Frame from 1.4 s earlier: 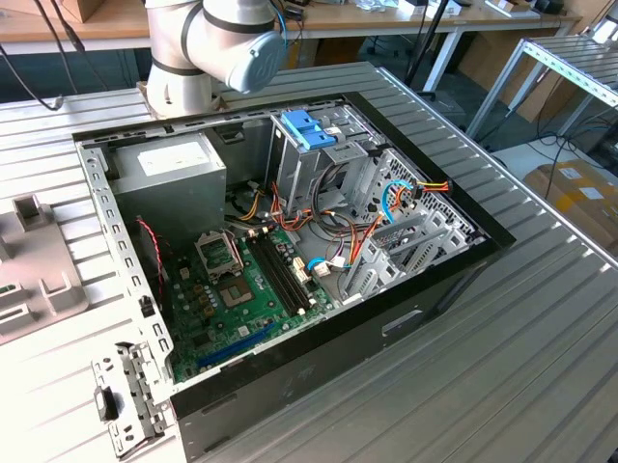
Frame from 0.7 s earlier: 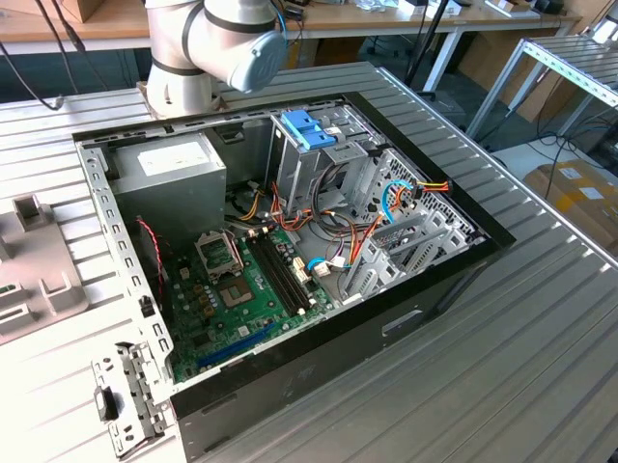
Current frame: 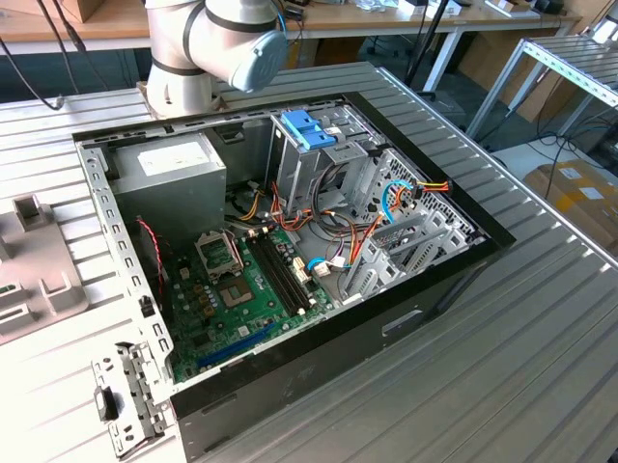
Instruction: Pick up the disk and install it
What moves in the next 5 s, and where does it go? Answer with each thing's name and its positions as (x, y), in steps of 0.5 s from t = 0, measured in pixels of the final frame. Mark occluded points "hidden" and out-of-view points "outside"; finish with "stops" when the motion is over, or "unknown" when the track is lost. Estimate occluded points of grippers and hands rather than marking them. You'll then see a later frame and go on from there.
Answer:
hard disk in blue caddy: hidden hidden (3, 151) (7, 145) (10, 137) (13, 125) (14, 111) (15, 108) (15, 105) (17, 99) (21, 93)

